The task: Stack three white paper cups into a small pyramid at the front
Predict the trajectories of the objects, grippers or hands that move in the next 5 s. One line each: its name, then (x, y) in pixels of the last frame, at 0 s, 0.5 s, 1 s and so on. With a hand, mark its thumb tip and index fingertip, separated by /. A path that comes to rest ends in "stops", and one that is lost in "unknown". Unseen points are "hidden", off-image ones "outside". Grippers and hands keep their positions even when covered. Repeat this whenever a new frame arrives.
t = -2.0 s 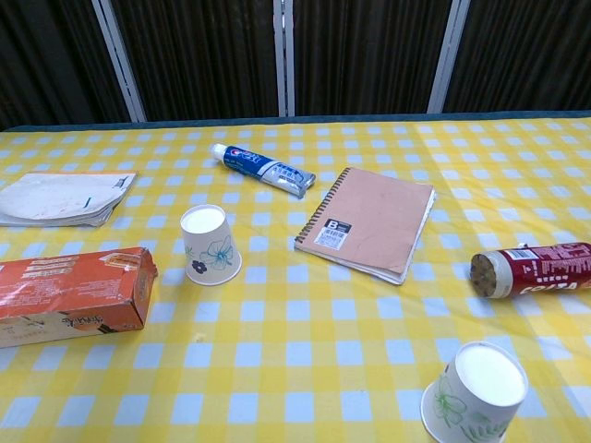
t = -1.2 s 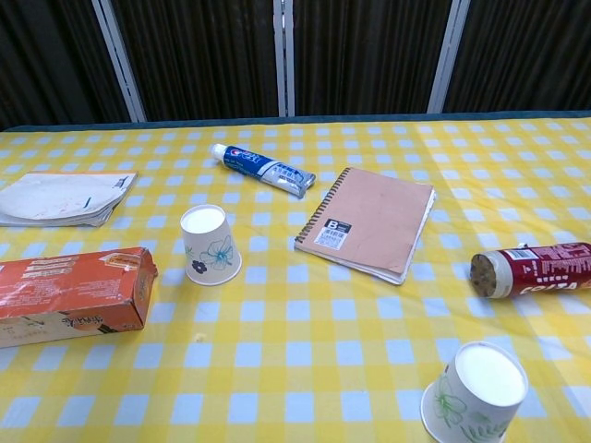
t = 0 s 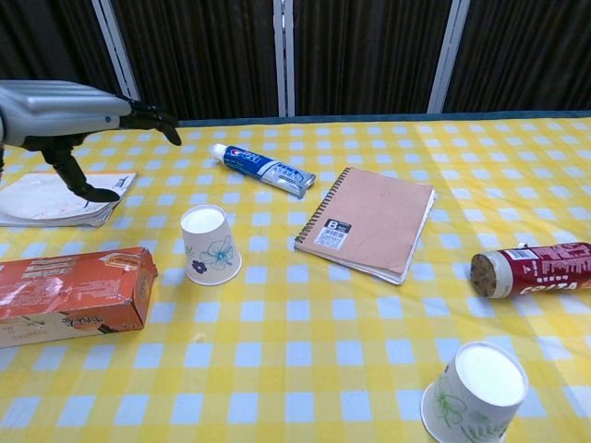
white paper cup with blue flower: (211, 246) (211, 246) (211, 246) (214, 239) (272, 258) (319, 306) (339, 359) (344, 386) (349, 387) (365, 388) (365, 388)
left robot hand: (117, 197)/(178, 144) (146, 226)/(211, 170) (171, 238)/(229, 189) (189, 228)/(224, 201) (241, 246)/(284, 218) (284, 290)/(335, 261) (302, 339)/(359, 313) (308, 365)/(366, 342) (309, 366)/(376, 332) (281, 343)/(385, 261) (156, 239)/(226, 139)

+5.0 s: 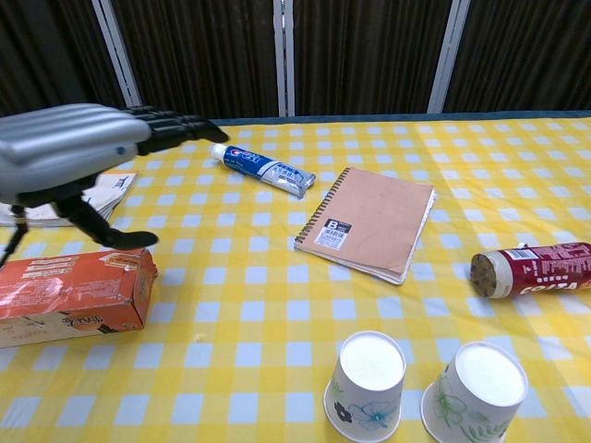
white flowered paper cup with black-marked base: hidden hidden hidden hidden hidden hidden hidden hidden (566, 177) (463, 215) (428, 241)
red Costa coffee bottle: (540, 269) (540, 269) (540, 269) (540, 269) (540, 269) (540, 269) (539, 268) (537, 263) (531, 255) stops
right robot hand: outside outside outside outside outside outside outside outside (589, 169)/(572, 131) (502, 208)/(453, 164) (471, 235)/(416, 187)

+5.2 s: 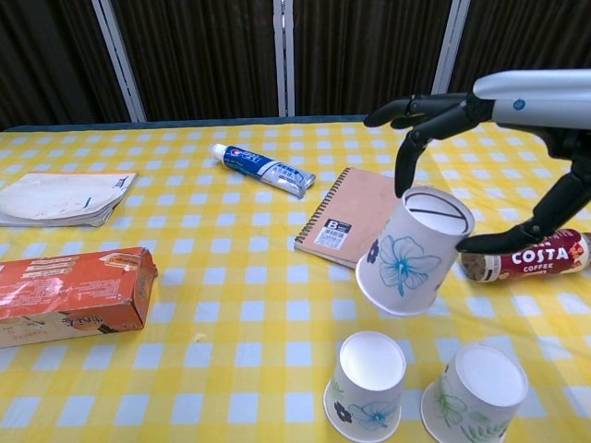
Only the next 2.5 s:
white flowered paper cup with black-marked base: (414, 252) (441, 282) (457, 310) (454, 316) (456, 331) (454, 334)
right robot hand: (458, 246)/(401, 196) (489, 278)/(425, 225) (507, 308)/(437, 252) (504, 315)/(433, 258) (507, 332)/(433, 275) (506, 340)/(415, 263)

